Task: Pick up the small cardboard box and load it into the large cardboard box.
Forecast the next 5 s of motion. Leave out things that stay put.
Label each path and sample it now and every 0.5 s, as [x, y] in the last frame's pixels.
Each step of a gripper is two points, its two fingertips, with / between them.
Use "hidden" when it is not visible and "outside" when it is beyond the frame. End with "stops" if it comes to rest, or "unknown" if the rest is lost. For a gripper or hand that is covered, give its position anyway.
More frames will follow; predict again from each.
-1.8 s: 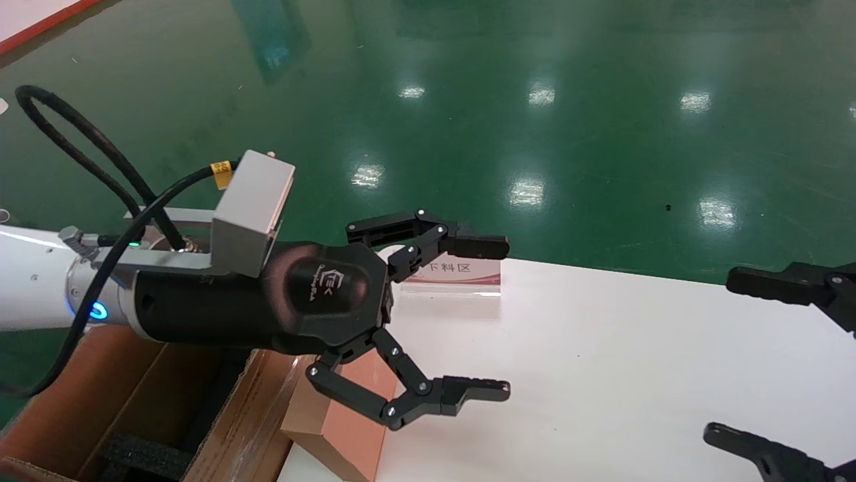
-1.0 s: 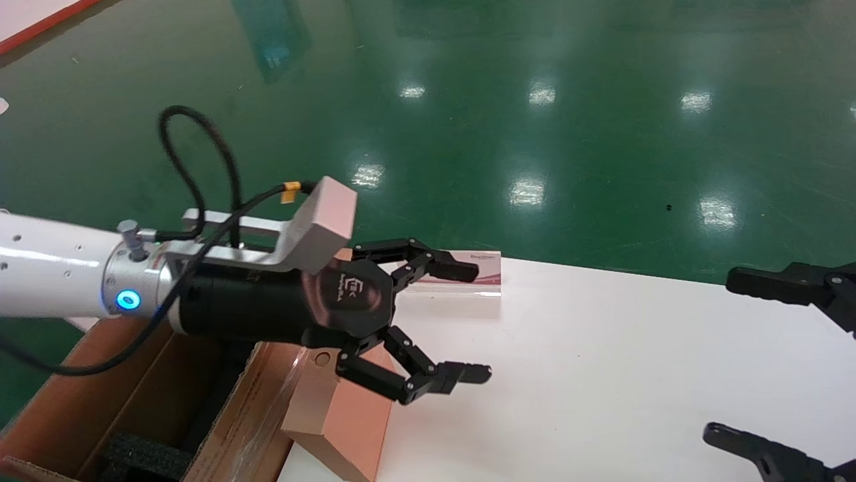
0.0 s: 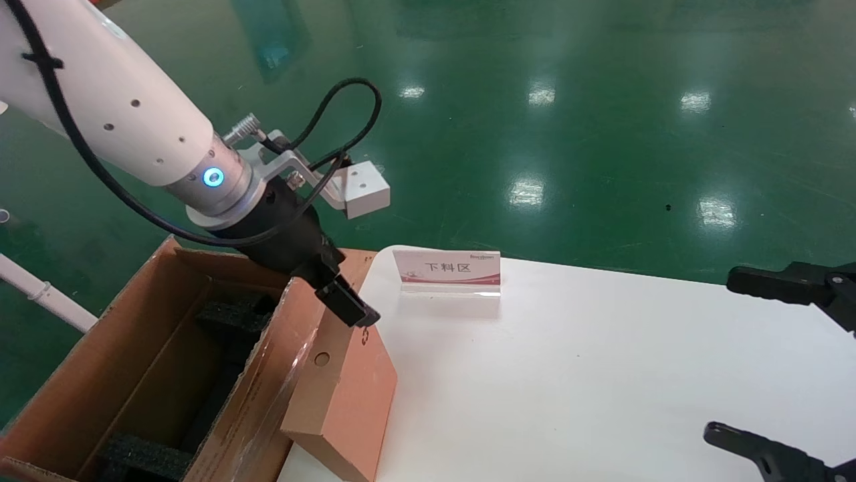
small cardboard box: [340, 391] [340, 391] [340, 391] [338, 391] [338, 391] [336, 391] [329, 392] [330, 372] [336, 154] [181, 139] [116, 237]
robot's left gripper: [391, 315]/[370, 264] [370, 347]/[343, 300] [363, 371]/[336, 323] [356, 381]/[329, 332] [356, 381]/[328, 333] [356, 379]/[331, 334] [354, 373]/[336, 342] [353, 323]/[342, 306] [333, 148]/[320, 133] [211, 107]/[195, 90] [131, 220]/[117, 204]
robot's right gripper: outside/[850, 324] outside/[850, 324] outside/[850, 324] outside/[850, 324] outside/[851, 324] outside/[842, 328] [815, 449]/[818, 345] [800, 407]/[801, 372] [798, 393]/[799, 384] stops

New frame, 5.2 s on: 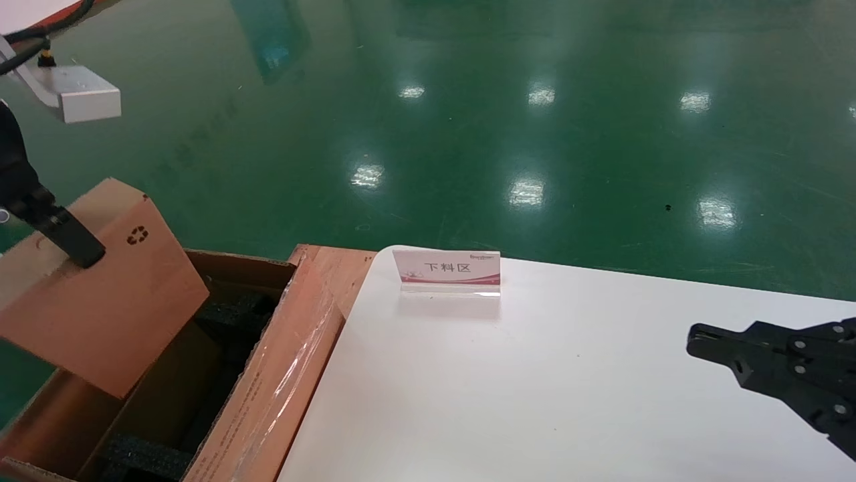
small cardboard box: [99, 287] [107, 325] [122, 347] [119, 348] [116, 349] [112, 351] [116, 361] [122, 371] [127, 376] [138, 382] [186, 398]
robot's left gripper: [122, 248]/[107, 234] [136, 283]/[120, 272] [147, 307]/[132, 298] [139, 322]/[124, 313] [132, 314]/[118, 305] [132, 316]/[118, 307] [132, 326]/[121, 319] [134, 340]/[123, 332] [139, 347]/[128, 339] [140, 349]/[127, 340] [146, 344]/[121, 327]
robot's right gripper: [798, 392]/[799, 384] [798, 396]/[799, 381] [803, 421]/[806, 361] [827, 469]/[830, 335] outside/[848, 325] stops

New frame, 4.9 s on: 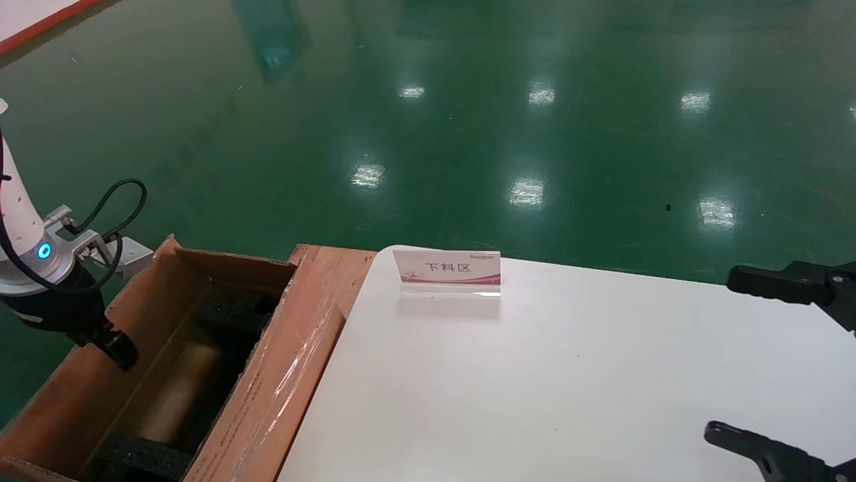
robot's left gripper: [143, 349]/[121, 334] [188, 288]/[155, 263] [264, 230]/[231, 200] [371, 264]/[348, 222] [468, 317]/[452, 256] [525, 357]/[516, 266] [506, 366]/[501, 246] [493, 365]/[489, 241] stops

